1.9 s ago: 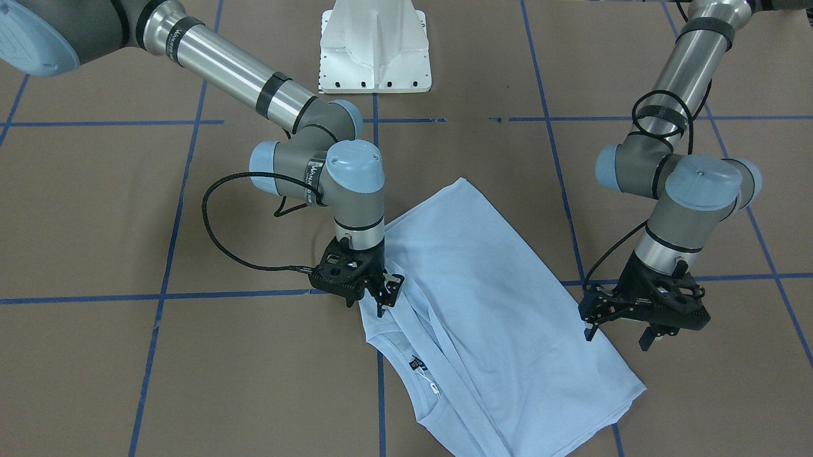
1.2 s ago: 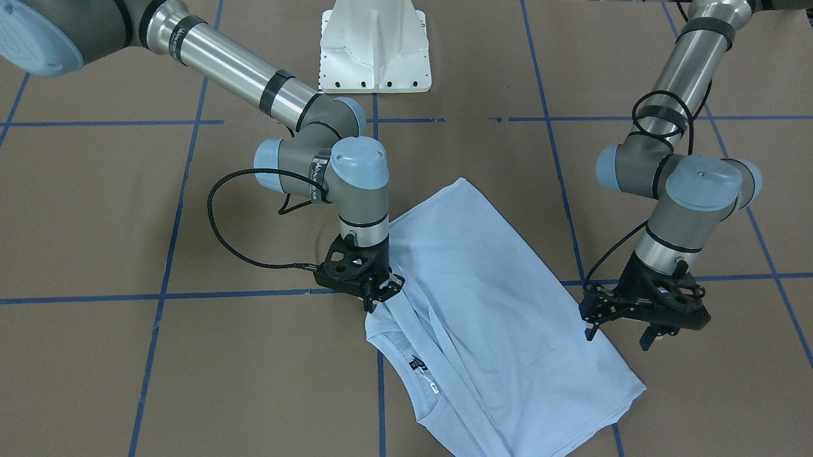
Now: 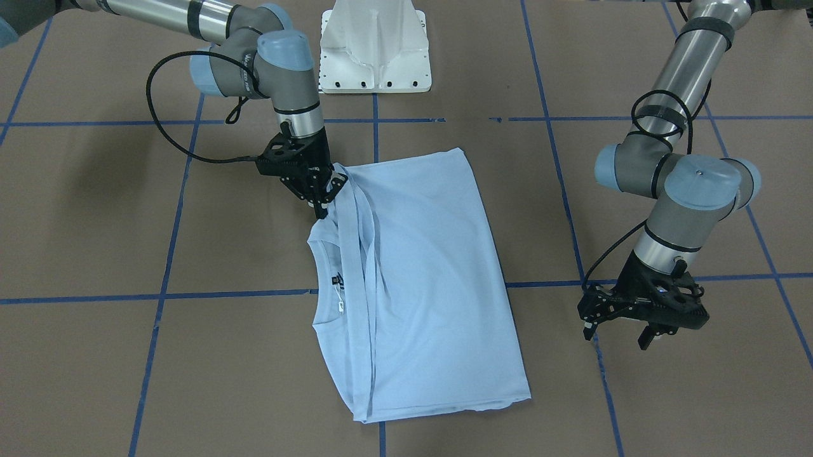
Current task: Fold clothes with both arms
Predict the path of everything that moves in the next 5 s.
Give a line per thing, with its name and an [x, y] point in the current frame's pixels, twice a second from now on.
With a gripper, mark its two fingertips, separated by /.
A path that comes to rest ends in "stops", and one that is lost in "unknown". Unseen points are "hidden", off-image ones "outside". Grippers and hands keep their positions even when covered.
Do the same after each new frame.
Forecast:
light blue T-shirt: [417, 286] [404, 277] [391, 268] [378, 259] [377, 259] [377, 259] [374, 257] [367, 252] [361, 247] [357, 244] [353, 241]
robot's right gripper: [323, 218]/[322, 218] [288, 182]/[287, 182] [312, 165]/[277, 167] [325, 145]/[288, 155] [317, 147]/[299, 154] [313, 145]/[298, 150] [307, 145]/[299, 148] [301, 147]/[300, 147] [270, 137]/[269, 137] [286, 124]/[272, 126] [332, 138]/[294, 144]

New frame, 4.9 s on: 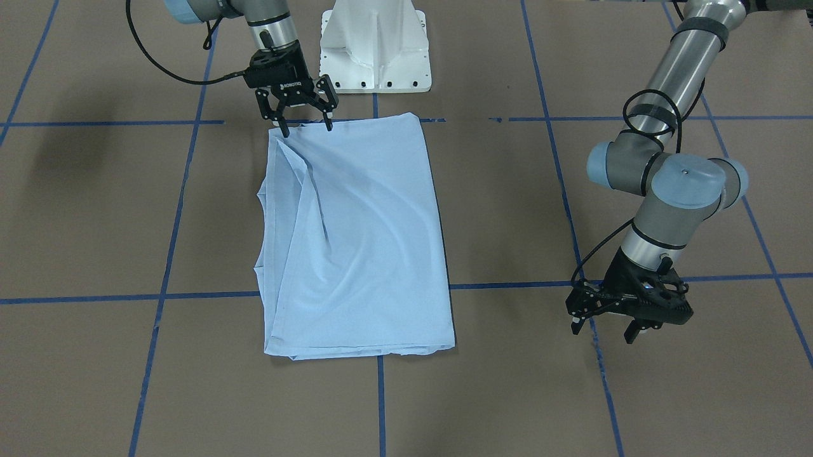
robot's left gripper: [625, 340]/[576, 331] [624, 339]/[575, 331] [623, 339]/[574, 331] [622, 339]/[574, 331] [621, 338]/[573, 330] [618, 337]/[570, 329] [618, 337]/[570, 328] [617, 335]/[569, 326] [573, 292]/[531, 283] [502, 181]/[468, 167] [467, 144]/[439, 138]
robot's right gripper: [329, 134]/[292, 140] [329, 180]/[298, 182] [320, 184]/[296, 185] [315, 181]/[305, 182] [307, 183]/[307, 183] [291, 188]/[291, 188] [260, 186]/[259, 186] [273, 186]/[252, 186] [290, 170]/[251, 177] [280, 160]/[244, 167] [278, 162]/[243, 168]

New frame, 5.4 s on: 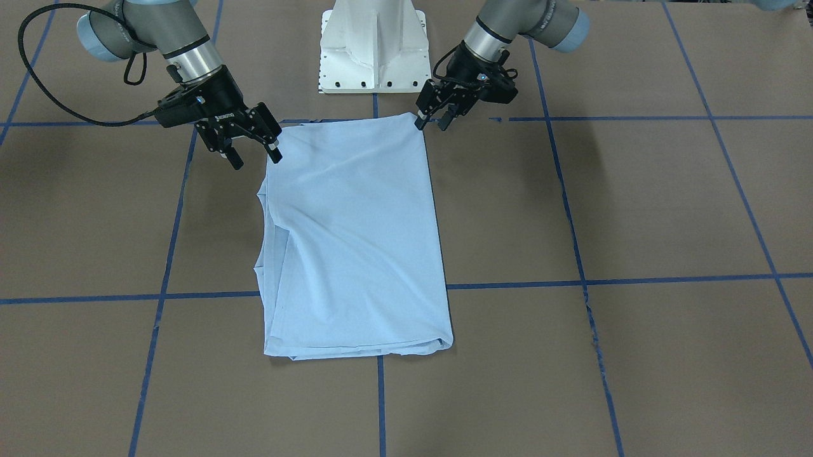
robot's left gripper: [439, 131]/[418, 130] [426, 125]/[404, 125] [427, 126]/[404, 127] [425, 124]/[402, 126] [419, 126]/[397, 127] [406, 127]/[405, 127] stops
robot's right gripper: [278, 163]/[242, 169] [278, 163]/[243, 169] [278, 164]/[242, 170] [277, 165]/[242, 170] [277, 165]/[241, 171] [277, 165]/[242, 171] [283, 164]/[252, 162] [305, 152]/[279, 143] [312, 139]/[285, 128] stops

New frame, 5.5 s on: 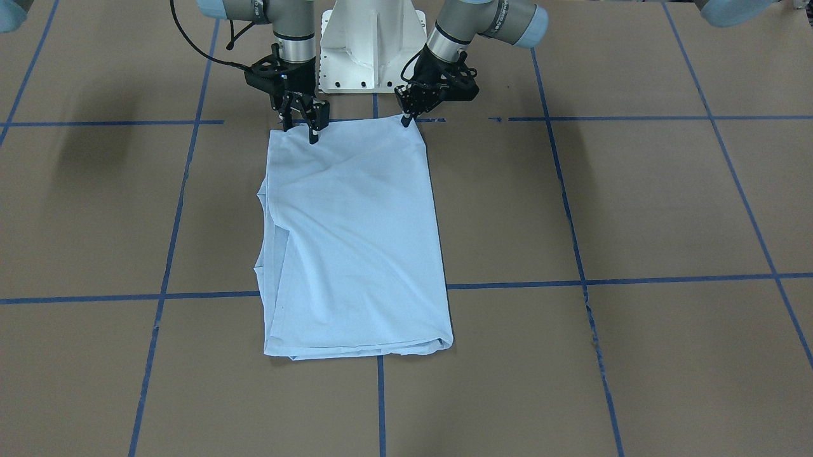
light blue T-shirt: [353, 241] [353, 241] [353, 239] [355, 209] [356, 179] [357, 151] [358, 167] [359, 182] [359, 198] stops
robot's left gripper: [405, 127]/[404, 127] [405, 126]/[403, 126] [404, 124]/[402, 124] [407, 88]/[405, 87] [418, 39]/[416, 38] [421, 56]/[419, 56] [427, 117]/[425, 117] [434, 164]/[431, 164] [434, 193]/[432, 193] [432, 215]/[430, 215] [433, 218]/[431, 218]
robot's right gripper: [314, 143]/[289, 131] [310, 144]/[298, 138] [309, 142]/[307, 141] [315, 120]/[313, 120] [303, 45]/[301, 44] [311, 67]/[309, 67] [322, 136]/[320, 135] [317, 176]/[315, 175] [329, 204]/[326, 203] [325, 213]/[323, 212] [323, 216]/[321, 214]

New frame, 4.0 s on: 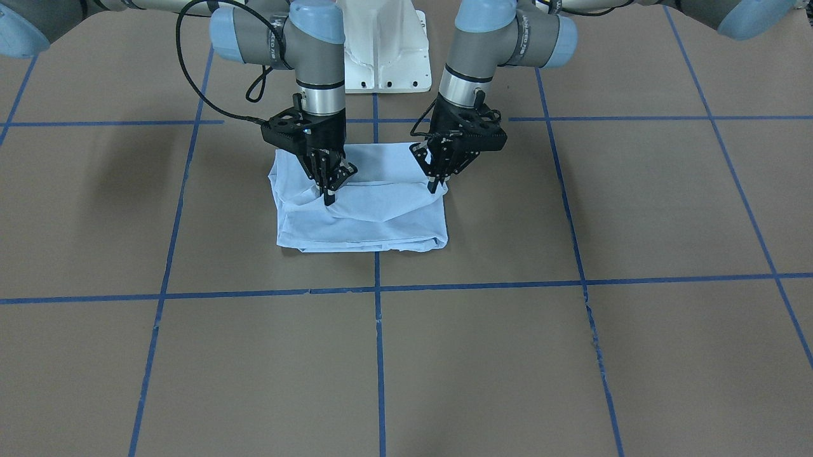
robot's left gripper: [435, 192]/[432, 192] [432, 214]/[430, 215] [433, 218]/[431, 218] [432, 219]/[430, 219] [445, 219]/[425, 219] [470, 221]/[426, 218] [473, 221]/[429, 218] [473, 220]/[429, 217] [474, 220]/[430, 217] [474, 219]/[431, 217] [459, 211]/[418, 211]
robot's right gripper: [328, 203]/[326, 202] [326, 213]/[324, 212] [323, 216]/[321, 214] [318, 220]/[316, 219] [332, 222]/[306, 213] [362, 194]/[319, 190] [362, 194]/[319, 194] [357, 217]/[313, 216] [334, 261]/[288, 258] [313, 292]/[263, 290] [316, 292]/[265, 292]

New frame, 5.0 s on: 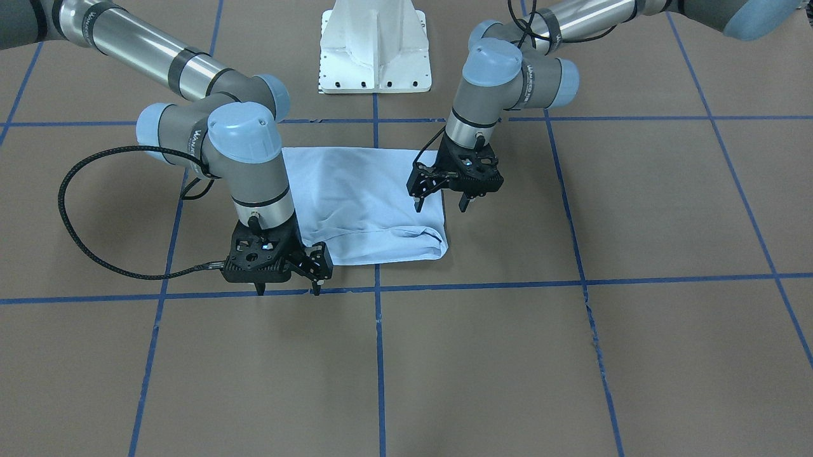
light blue T-shirt: [358, 206] [358, 206] [357, 207] [357, 207] [357, 207] [357, 207] [357, 207] [355, 209] [350, 214] [346, 218] [345, 220]
robot's left gripper: [460, 212]/[419, 211] [451, 217]/[411, 218] [463, 241]/[422, 244] [481, 277]/[438, 283] [487, 276]/[442, 277] stops
robot's right gripper: [316, 292]/[265, 292] [316, 291]/[265, 292] [316, 291]/[265, 292] [317, 291]/[267, 291] [340, 264]/[293, 263] [336, 254]/[296, 253] [327, 254]/[303, 253] [311, 256]/[310, 256] [302, 265]/[302, 265] [286, 281]/[286, 281] [307, 279]/[285, 279]

